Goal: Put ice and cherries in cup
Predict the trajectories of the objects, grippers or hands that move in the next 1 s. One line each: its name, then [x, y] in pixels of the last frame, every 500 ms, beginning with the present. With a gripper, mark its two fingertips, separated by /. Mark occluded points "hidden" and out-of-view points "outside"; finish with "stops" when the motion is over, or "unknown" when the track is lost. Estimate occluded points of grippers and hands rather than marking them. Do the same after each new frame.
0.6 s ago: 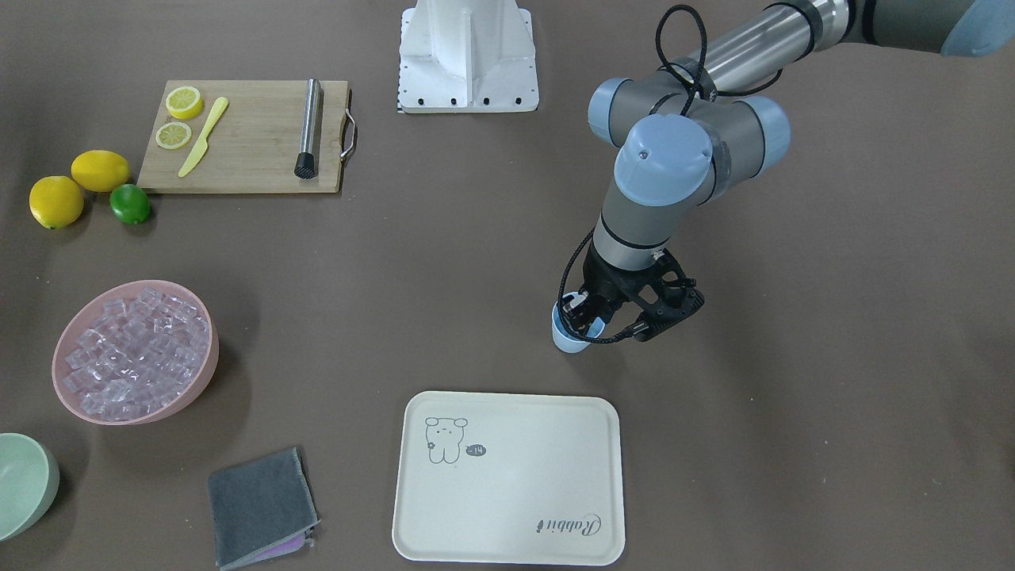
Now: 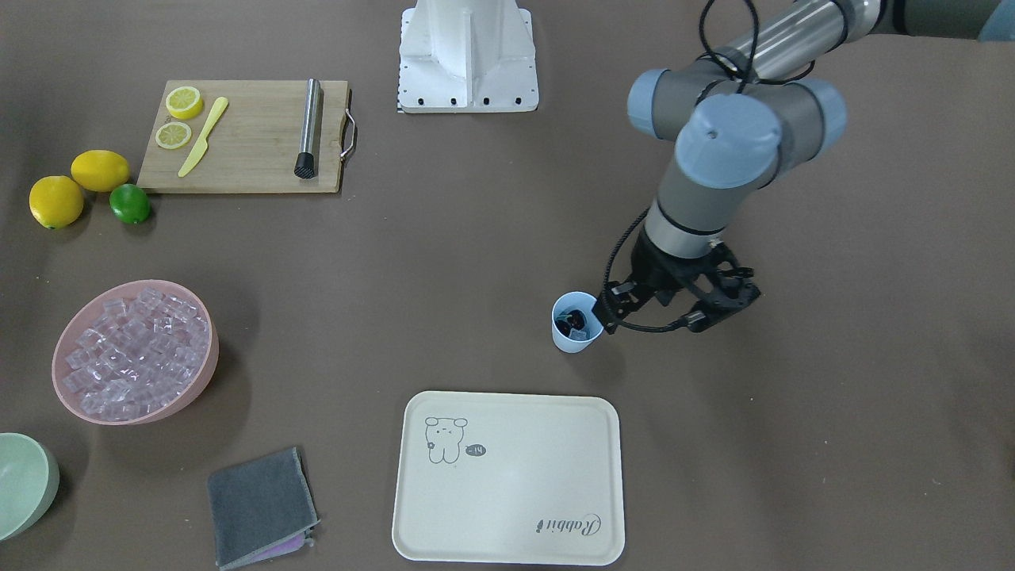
robot's left gripper: [660, 299]/[610, 322] [931, 311]/[873, 321] outside

